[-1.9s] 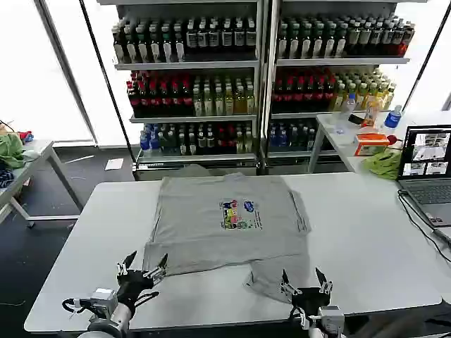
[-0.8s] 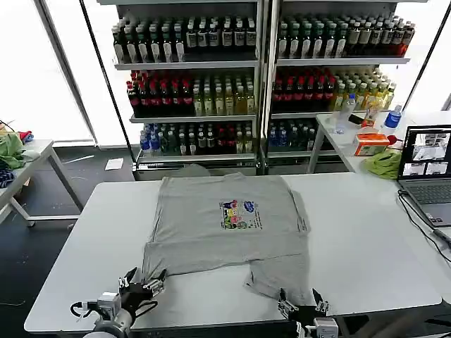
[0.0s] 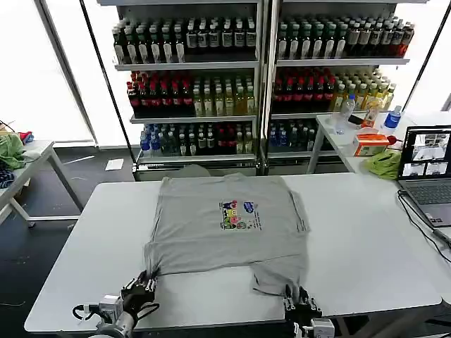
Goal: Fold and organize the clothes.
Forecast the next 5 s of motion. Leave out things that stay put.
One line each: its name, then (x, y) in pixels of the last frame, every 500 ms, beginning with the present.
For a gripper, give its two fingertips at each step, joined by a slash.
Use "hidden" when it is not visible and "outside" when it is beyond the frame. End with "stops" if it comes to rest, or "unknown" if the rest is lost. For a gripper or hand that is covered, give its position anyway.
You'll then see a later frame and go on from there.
gray printed T-shirt: (231, 228) (230, 227) (230, 223) (229, 217) (228, 211) (227, 205) stops
robot's left gripper: (154, 271)/(154, 271) (156, 270)/(156, 270) (156, 250)/(157, 250) (157, 225)/(157, 225) (159, 209)/(159, 209) (148, 209)/(169, 207) (149, 209)/(170, 208) (144, 212)/(166, 211) (141, 219)/(163, 218) (140, 222)/(163, 222) (141, 226)/(163, 226)
robot's right gripper: (293, 288)/(293, 288) (294, 273)/(294, 273) (294, 244)/(294, 244) (290, 210)/(290, 210) (284, 191)/(284, 191) (270, 189)/(292, 188) (268, 193)/(289, 194) (274, 196)/(295, 199) (283, 212)/(305, 213) (291, 219)/(314, 220) (294, 222)/(317, 223)

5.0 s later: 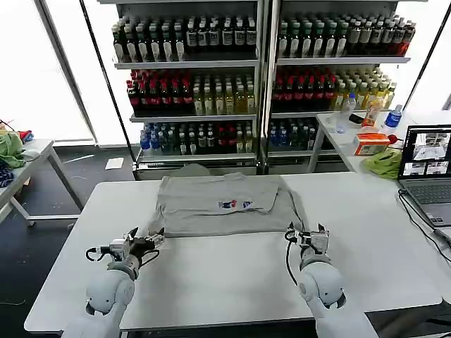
gray printed T-shirt: (227, 205) (227, 205) (227, 206) (226, 209) (228, 213) (230, 222) (235, 235) (235, 245) (235, 255) (235, 259) (235, 259)
robot's left gripper: (141, 226)/(163, 226) (146, 227)/(163, 227) (155, 232)/(155, 232) (156, 235)/(157, 235) (156, 236)/(156, 236) (156, 243)/(156, 243) (151, 264)/(151, 264) (151, 284)/(151, 284) (135, 292)/(163, 296) (128, 270)/(157, 272) (131, 233)/(159, 239)
robot's right gripper: (294, 222)/(317, 223) (291, 224)/(314, 225) (298, 229)/(298, 229) (298, 233)/(298, 233) (301, 232)/(301, 232) (305, 240)/(305, 240) (319, 263)/(319, 263) (325, 281)/(325, 281) (317, 289)/(347, 291) (324, 261)/(355, 265) (319, 216)/(347, 218)

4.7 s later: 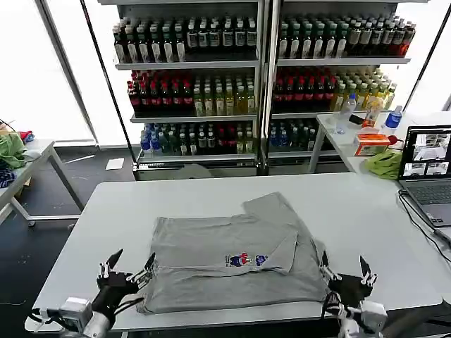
robot's left gripper: (125, 253)/(154, 255) (136, 220)/(162, 227) (149, 207)/(171, 213) (152, 211)/(172, 216) (150, 211)/(170, 215) (151, 211)/(171, 214) (161, 216)/(161, 216) (163, 221)/(163, 221) (166, 222)/(166, 222) (163, 218)/(163, 218) (162, 215)/(162, 215)
robot's right gripper: (327, 243)/(357, 247) (312, 197)/(338, 199) (293, 177)/(315, 178) (280, 177)/(301, 177) (271, 185)/(290, 183) (271, 192)/(290, 191) (274, 196)/(283, 195) (281, 200)/(281, 200) (283, 203)/(283, 203) (287, 196)/(287, 196) (293, 186)/(293, 186)

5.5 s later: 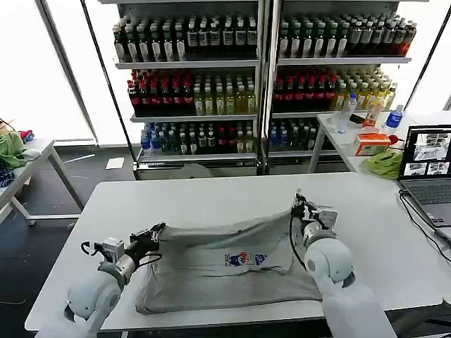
gray printed T-shirt: (235, 264) (235, 272) (235, 274) (235, 274) (235, 274) (235, 274) (235, 274) (235, 274) (235, 274) (235, 274) (183, 269)
robot's left gripper: (164, 221)/(164, 221) (164, 235)/(164, 235) (163, 249)/(163, 249) (150, 250)/(172, 256) (151, 247)/(174, 252) (147, 239)/(171, 243) (148, 247)/(171, 248) (146, 258)/(170, 258) (162, 265)/(162, 265) (163, 265)/(163, 265) (128, 251)/(128, 251)
robot's right gripper: (298, 197)/(298, 197) (300, 226)/(300, 226) (305, 246)/(305, 246) (303, 251)/(310, 251) (297, 255)/(322, 257) (299, 247)/(324, 249) (302, 233)/(329, 235) (301, 229)/(328, 231) (302, 227)/(329, 230) (303, 224)/(330, 227) (301, 221)/(328, 224)

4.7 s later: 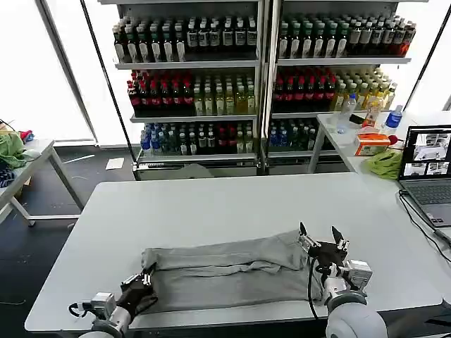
gray printed T-shirt: (231, 273) (151, 265) (94, 258) (123, 262) (136, 263) (140, 263) stops
robot's left gripper: (157, 263)/(157, 263) (90, 241)/(90, 241) (24, 218)/(24, 218) (94, 228)/(94, 228) (146, 235)/(146, 235) (159, 237)/(182, 245) (173, 244)/(195, 250) (173, 230)/(196, 233) (126, 217)/(150, 217) (106, 231)/(130, 229) (104, 242)/(127, 241)
robot's right gripper: (303, 222)/(330, 225) (300, 221)/(327, 224) (302, 223)/(329, 226) (306, 226)/(334, 230) (309, 232)/(336, 236) (308, 235)/(335, 239) (306, 236)/(334, 239) (303, 233)/(330, 237) stops

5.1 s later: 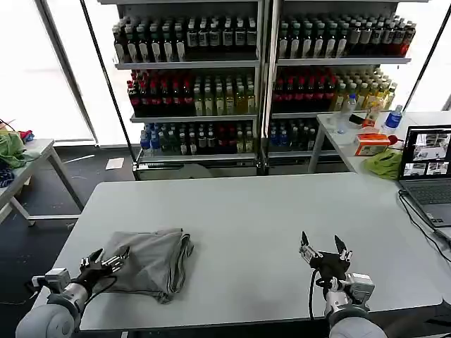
gray printed T-shirt: (142, 263) (142, 263) (136, 262) (102, 255) (74, 249) (88, 246) (147, 247) (181, 249) (200, 256) (204, 258) (204, 258)
robot's left gripper: (104, 245)/(127, 243) (111, 252)/(124, 251) (117, 255)/(117, 255) (101, 250)/(101, 250) (38, 225)/(38, 225) (58, 218)/(58, 218) (161, 232)/(161, 232) (203, 237)/(203, 237) (219, 227)/(240, 231) (205, 216)/(227, 218) (156, 212)/(180, 212)
robot's right gripper: (305, 232)/(332, 235) (305, 231)/(332, 234) (305, 229)/(333, 232) (307, 226)/(335, 229) (304, 226)/(331, 229) (308, 229)/(336, 233) (310, 234)/(337, 238) (309, 236)/(336, 240) (306, 237)/(333, 241) (291, 236)/(315, 240) (256, 237)/(278, 241)

